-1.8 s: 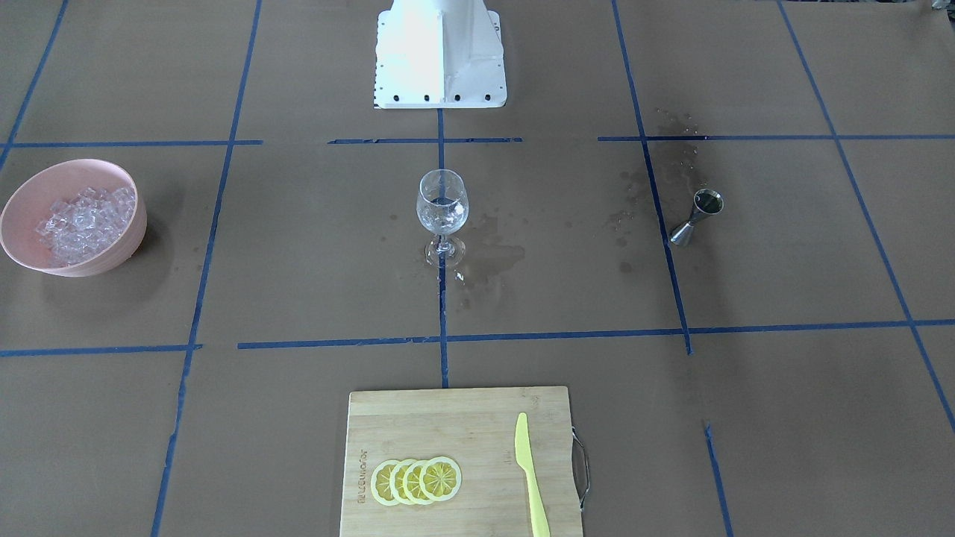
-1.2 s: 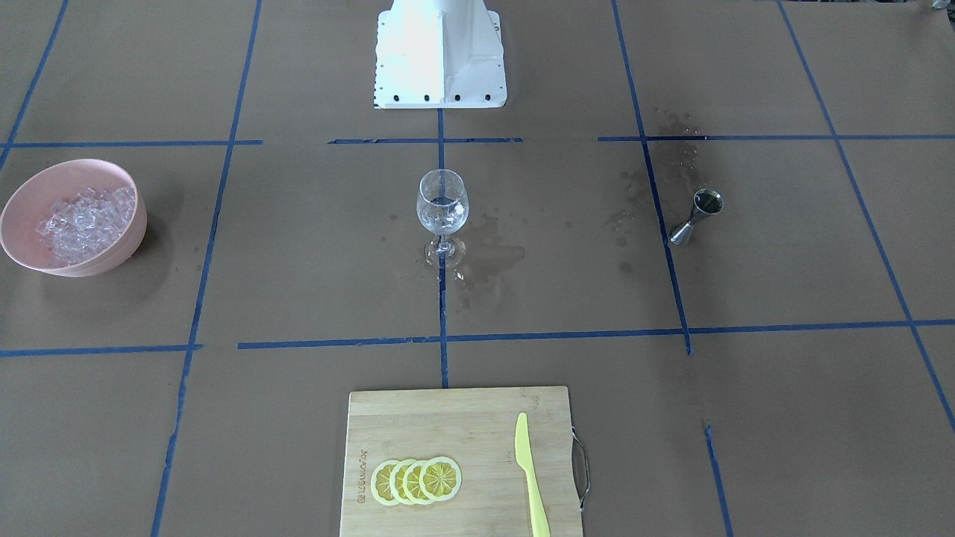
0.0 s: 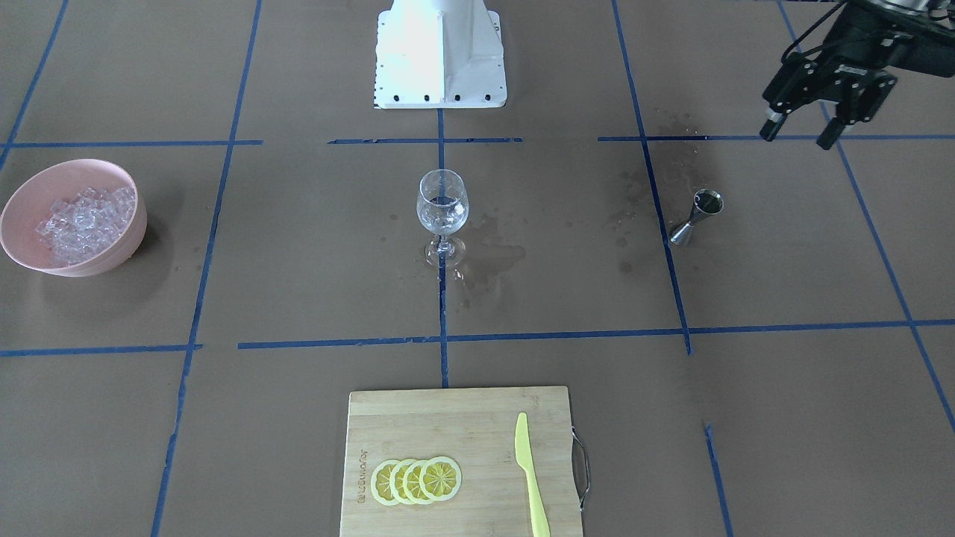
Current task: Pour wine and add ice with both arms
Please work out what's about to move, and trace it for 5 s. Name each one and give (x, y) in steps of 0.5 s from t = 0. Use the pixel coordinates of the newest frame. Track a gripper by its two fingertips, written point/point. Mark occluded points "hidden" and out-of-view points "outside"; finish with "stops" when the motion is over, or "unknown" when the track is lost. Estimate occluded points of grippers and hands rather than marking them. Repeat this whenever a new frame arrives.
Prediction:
robot's left gripper: (820, 148)/(767, 140) (736, 148)/(690, 148) (704, 140)/(662, 144) (716, 158)/(673, 163) (709, 189)/(666, 195) (716, 199)/(672, 205) (714, 207)/(673, 213) (712, 216)/(672, 223) (719, 222)/(681, 229) (717, 225)/(685, 232) (699, 232)/(687, 234)

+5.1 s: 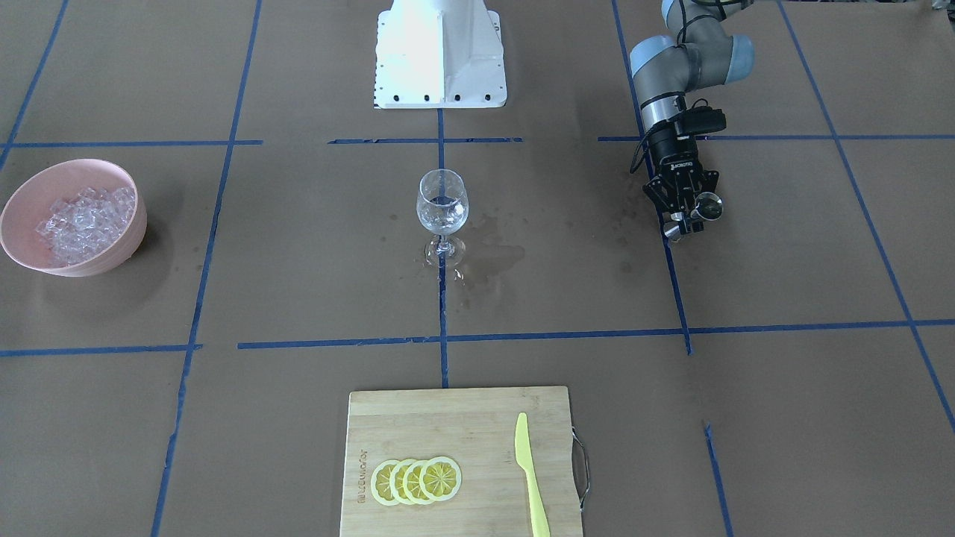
steel jigger: (694, 218) (704, 212) (712, 206) (700, 202) (688, 199) (673, 195) (626, 186) (579, 178) (536, 169) (498, 163) (485, 166)
robot's left gripper: (698, 232)/(688, 234) (707, 230)/(696, 232) (717, 226)/(706, 228) (736, 227)/(724, 229) (723, 223)/(709, 225) (680, 222)/(665, 222) (629, 216)/(613, 216) (571, 204)/(555, 202) (522, 192)/(508, 191) (506, 189)/(492, 187) (494, 191)/(482, 190)
robot's right gripper: outside outside outside outside outside outside outside (26, 195)/outside (50, 193)/outside (61, 194)/(1, 191) (62, 193)/(2, 189)

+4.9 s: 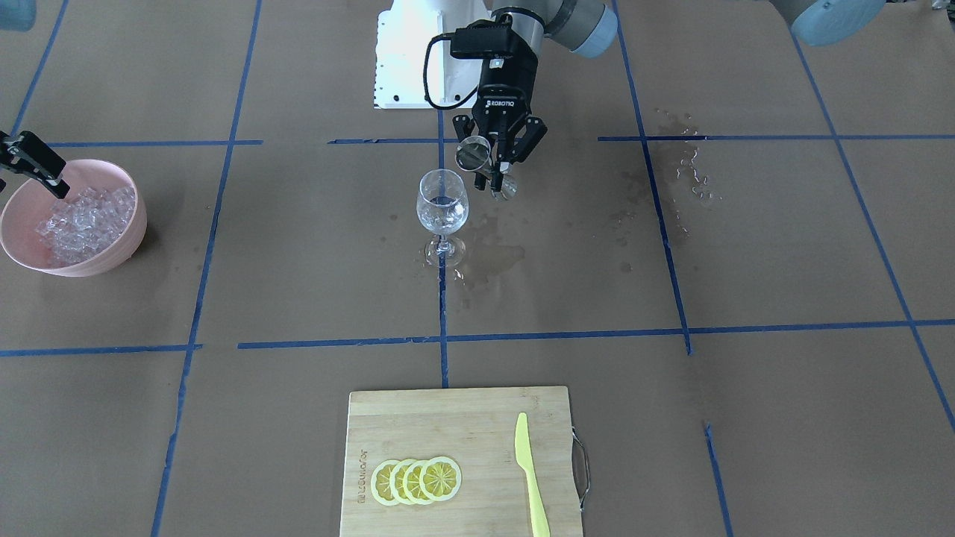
steel jigger: (485, 166) (487, 168) (490, 168) (494, 167) (496, 166) (496, 166) (498, 166) (499, 167) (501, 168) (509, 170) (553, 167)
robot's left gripper: (495, 191)/(482, 190) (495, 191)/(484, 191) (502, 190)/(492, 192) (508, 186)/(499, 189) (506, 181)/(499, 186) (504, 180)/(499, 185) (504, 178)/(501, 184) (503, 178)/(500, 184) (506, 177)/(501, 183) (517, 185)/(510, 190) (576, 188)/(566, 193)

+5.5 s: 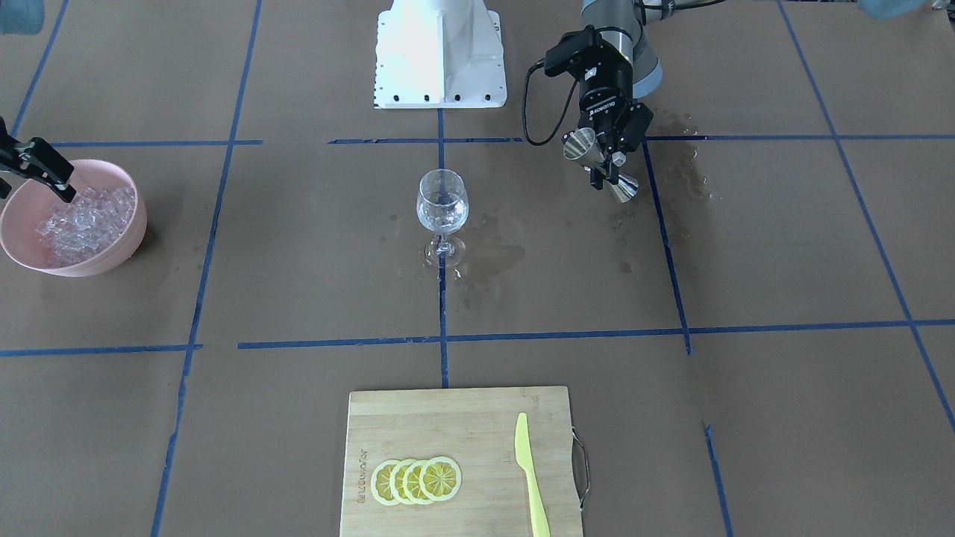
steel jigger: (598, 164) (619, 160) (643, 156) (716, 153) (778, 150) (781, 149) (783, 148) (783, 148) (782, 144) (779, 141) (767, 144)
robot's left gripper: (611, 183)/(598, 187) (632, 173)/(617, 177) (656, 177)/(642, 181) (746, 179)/(731, 184) (795, 165)/(780, 172) (797, 164)/(782, 171) (800, 164)/(785, 170) (800, 164)/(785, 170) (802, 161)/(786, 167) (800, 160)/(783, 163) (778, 166)/(762, 166)
robot's right gripper: (68, 197)/(8, 193) (76, 205)/(17, 203) (77, 212)/(19, 211) (79, 214)/(21, 213) (102, 214)/(44, 214) (109, 220)/(56, 219) (107, 222)/(68, 222) (97, 223)/(81, 223) stops

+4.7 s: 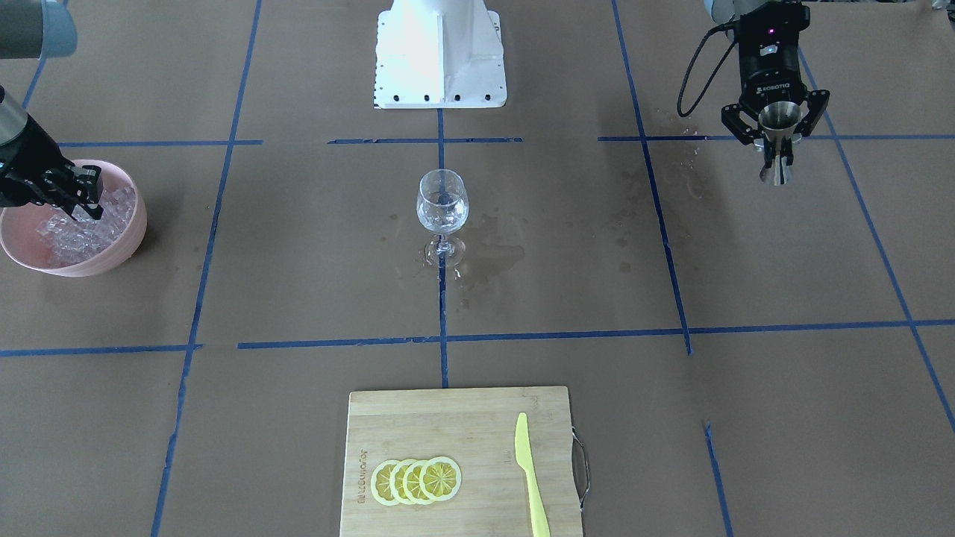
steel jigger: (777, 140) (761, 146) (745, 152) (738, 164) (739, 182) (740, 199) (737, 211) (730, 218) (719, 220) (707, 220) (699, 220)
clear ice cube: (82, 215) (75, 209) (69, 203) (66, 194) (66, 183) (66, 171) (66, 164) (68, 162) (74, 160) (82, 159) (89, 157)
robot's left gripper: (790, 162)/(773, 165) (771, 167)/(756, 166) (737, 174)/(724, 170) (730, 190)/(718, 186) (742, 203)/(730, 201) (750, 217)/(739, 216) (737, 234)/(727, 233) (735, 238)/(724, 239) (722, 241)/(711, 242) (711, 239)/(700, 240) (698, 239)/(687, 239)
robot's right gripper: (97, 215)/(81, 216) (99, 213)/(82, 214) (87, 206)/(70, 208) (80, 194)/(63, 195) (77, 183)/(59, 186) (82, 171)/(66, 173) (85, 165)/(68, 168) (86, 163)/(69, 166) (92, 160)/(76, 164) (101, 159)/(86, 163) (107, 157)/(92, 161)

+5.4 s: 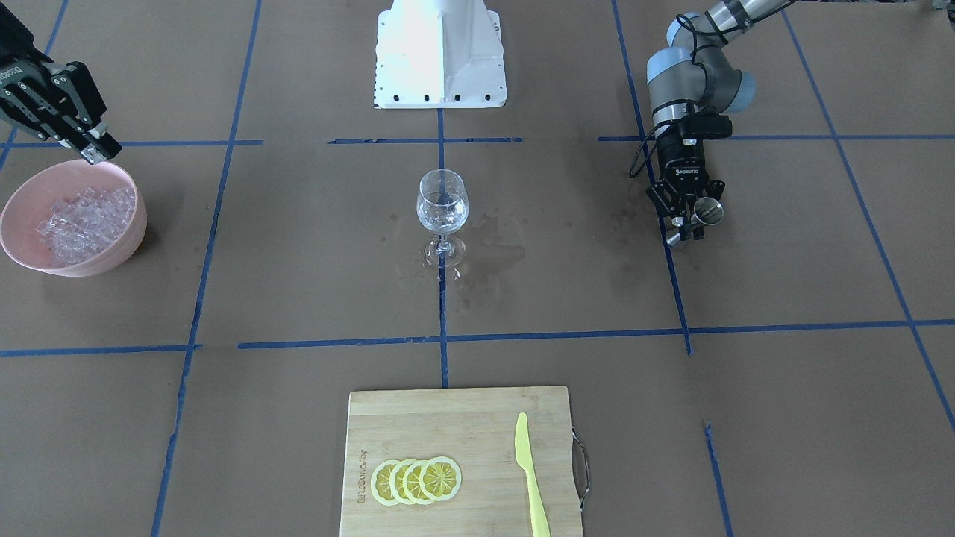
clear ice cube: (94, 155) (99, 153) (105, 151) (110, 149) (116, 148) (160, 142) (210, 136) (298, 137) (373, 144) (413, 163) (437, 175)
robot's left gripper: (697, 239)/(686, 240) (700, 239)/(689, 240) (705, 238)/(683, 239) (714, 232)/(666, 233) (716, 225)/(668, 225) (713, 217)/(665, 216) (718, 197)/(670, 194) (715, 173)/(668, 168) (713, 147)/(665, 142) (724, 136)/(674, 129) (731, 132)/(679, 125)
robot's right gripper: (114, 155)/(99, 160) (120, 153)/(106, 158) (126, 151)/(111, 156) (132, 150)/(118, 155) (136, 148)/(122, 154) (155, 143)/(141, 150) (229, 135)/(216, 142) (317, 140)/(302, 147) (402, 141)/(386, 148) (441, 162)/(425, 168) (457, 180)/(440, 185)

